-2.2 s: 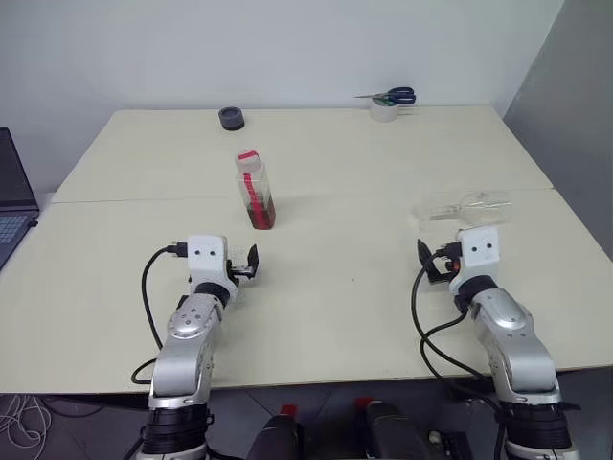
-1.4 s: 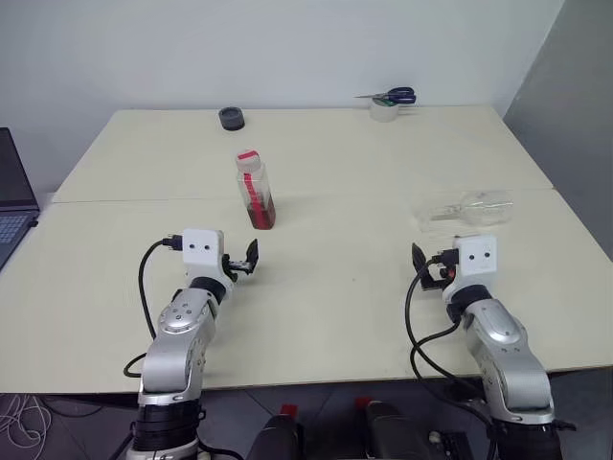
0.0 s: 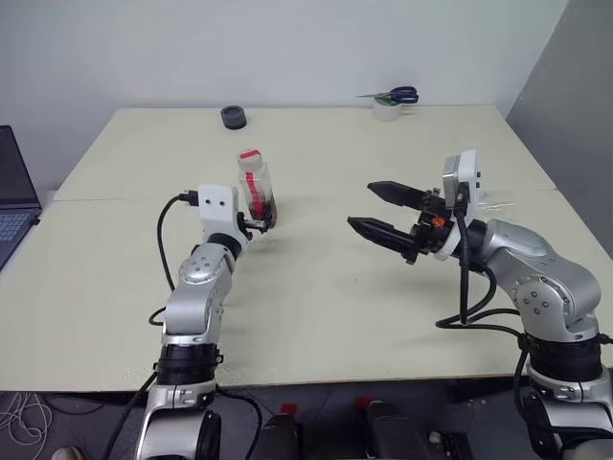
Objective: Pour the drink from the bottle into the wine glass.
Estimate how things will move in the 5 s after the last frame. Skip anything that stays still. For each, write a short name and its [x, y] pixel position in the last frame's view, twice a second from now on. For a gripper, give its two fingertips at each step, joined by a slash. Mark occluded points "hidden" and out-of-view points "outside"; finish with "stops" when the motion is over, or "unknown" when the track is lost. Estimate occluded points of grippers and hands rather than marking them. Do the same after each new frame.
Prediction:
clear bottle with drink: [257, 195] [257, 195] [257, 195] [271, 196] [327, 201] [331, 214] [333, 227] stops
white bottle cap with red tape: [248, 159] [248, 159] [249, 160] [264, 159] [323, 156] [328, 167] [332, 181] stops
left gripper: [217, 199]/[269, 200] [223, 185]/[271, 186] [230, 177]/[270, 178] [254, 171]/[286, 175] [332, 173]/[350, 187] [336, 186]/[354, 201] [340, 198]/[358, 214] stops
right gripper: [347, 219]/[367, 185] [347, 215]/[369, 182] [347, 209]/[371, 178] [344, 198]/[371, 167] [330, 170]/[361, 141] [313, 178]/[341, 146] [309, 184]/[334, 148] [313, 192]/[338, 157] [321, 181]/[333, 166] [325, 175]/[329, 170] [322, 182]/[334, 167]

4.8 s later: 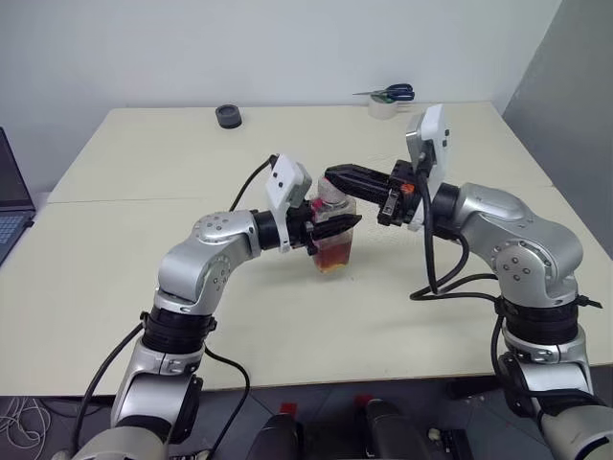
clear bottle with drink: [332, 230] [335, 225] [331, 234] [326, 246] [322, 252] [320, 231] [324, 231] [327, 237] [329, 244] [322, 234] [321, 227]
white bottle cap with red tape: [332, 188] [336, 180] [332, 188] [328, 198] [325, 202] [321, 185] [326, 187] [330, 193] [333, 201] [325, 187] [324, 180]
left gripper: [344, 200]/[362, 217] [345, 199]/[363, 216] [345, 209]/[361, 227] [345, 221]/[359, 241] [347, 227]/[358, 249] [340, 206]/[353, 224] [342, 205]/[357, 224] [346, 212]/[360, 232] [352, 222]/[364, 244] [346, 211]/[358, 233] [340, 200]/[355, 219]
right gripper: [324, 173]/[328, 169] [319, 195]/[344, 164] [318, 205]/[337, 172] [315, 217]/[329, 181] [313, 223]/[322, 185] [325, 214]/[344, 171] [312, 195]/[337, 159] [315, 195]/[326, 172] [334, 208]/[336, 179] [362, 202]/[367, 168] [321, 189]/[348, 154]

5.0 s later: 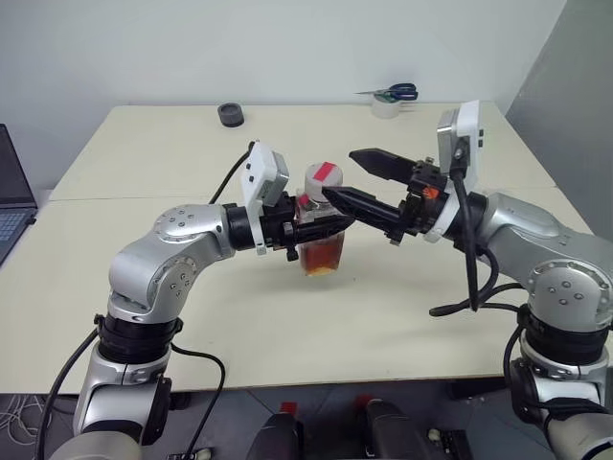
clear bottle with drink: [321, 227] [321, 227] [321, 227] [325, 229] [327, 228] [323, 212] stops
white bottle cap with red tape: [324, 180] [324, 180] [324, 180] [327, 175] [329, 177] [323, 162] [329, 163] [329, 161] [329, 161] [329, 161] [329, 153]
left gripper: [340, 200]/[355, 219] [340, 200]/[355, 219] [340, 200]/[355, 219] [351, 205]/[363, 227] [353, 208]/[366, 230] [344, 188]/[358, 207] stops
right gripper: [321, 189]/[348, 154] [314, 194]/[340, 159] [317, 188]/[331, 166] [340, 191]/[340, 159] [370, 205]/[370, 168] [346, 181]/[364, 142] [317, 176]/[342, 134] [322, 173]/[347, 134] [317, 173]/[342, 132] [313, 172]/[336, 131] [308, 155]/[322, 128]

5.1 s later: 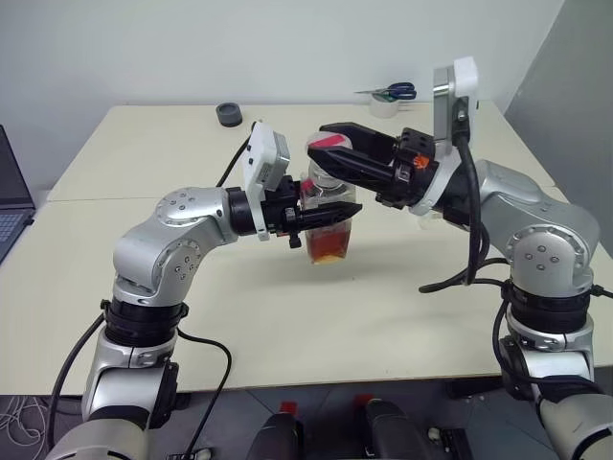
clear bottle with drink: [328, 211] [328, 210] [324, 217] [326, 215] [273, 185] [229, 172] [218, 188] [214, 197] [212, 198] stops
white bottle cap with red tape: [329, 150] [385, 90] [437, 276] [432, 276] [432, 276] [432, 276] [432, 276] [432, 276] [432, 276] hidden [428, 275]
left gripper: [348, 187]/[363, 206] [348, 189]/[363, 208] [343, 194]/[358, 213] [345, 193]/[361, 212] [272, 163]/[299, 171] [211, 150]/[246, 150] [197, 166]/[232, 165] [191, 178]/[233, 177] [185, 203]/[240, 203] [204, 239]/[256, 245] [292, 231]/[321, 265]
right gripper: [306, 150]/[319, 127] [361, 88]/[379, 67] [423, 265]/[447, 260] [412, 265]/[451, 259] [369, 240]/[398, 212] [329, 219]/[351, 176] [316, 210]/[339, 168] [318, 208]/[341, 167] [326, 219]/[350, 181] [357, 237]/[378, 209] [429, 211]/[427, 199]

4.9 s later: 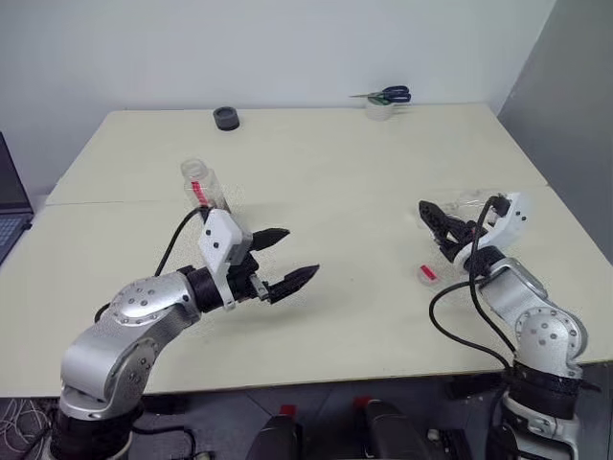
clear bottle with drink: [209, 199] [209, 199] [207, 200] [207, 200] [209, 199] [209, 199] [209, 202] [192, 206] [202, 202] stops
clear wine glass: [466, 209] [466, 209] [460, 207] [457, 200] [449, 191] [431, 190] [426, 210] [368, 198] [312, 194] stops
left gripper: [290, 231]/[320, 264] [301, 229]/[325, 265] [301, 225]/[325, 261] [304, 225]/[327, 261] [302, 235]/[326, 273] [298, 258]/[321, 297] [296, 259]/[320, 299] [273, 260]/[303, 294] [217, 273]/[257, 297] [217, 267]/[258, 289] [220, 256]/[262, 277]
right gripper: [421, 213]/[420, 201] [458, 205]/[455, 189] [445, 204]/[442, 187] [437, 200]/[434, 185] [428, 204]/[428, 196] [418, 210]/[426, 208] [412, 231]/[420, 228] [357, 220]/[366, 217] [306, 216]/[317, 211] [298, 225]/[323, 214] [293, 234]/[329, 218]

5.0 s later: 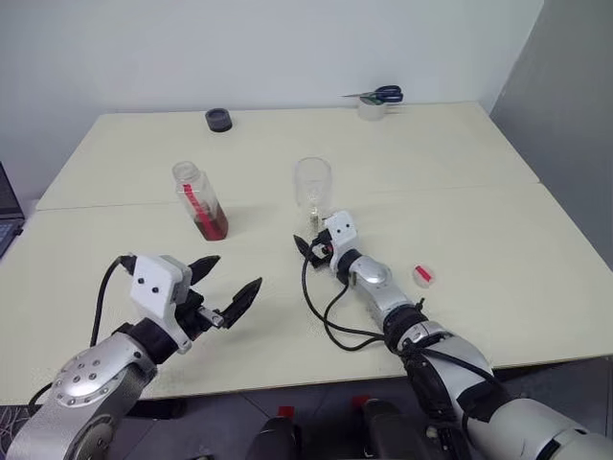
clear bottle with drink: [202, 202] [202, 202] [211, 198] [211, 198] [211, 198] [211, 198] [211, 198] [215, 198] [245, 156] [262, 147] [267, 150]
left gripper: [220, 256]/[262, 277] [209, 245]/[253, 254] [167, 232]/[216, 235] [173, 221]/[225, 225] [180, 214]/[234, 218] [184, 204]/[236, 206] [188, 199]/[240, 200] [199, 194]/[236, 197] [236, 149]/[267, 162] [270, 130]/[284, 152] [284, 127]/[284, 156]
right gripper: [293, 234]/[329, 218] [345, 238]/[372, 219] [339, 280]/[349, 231] [339, 262]/[354, 217] [341, 250]/[359, 208] [343, 249]/[362, 207] [344, 248]/[365, 205] [345, 238]/[370, 197] [358, 210]/[390, 177] [357, 201]/[391, 169] [353, 197]/[388, 166]

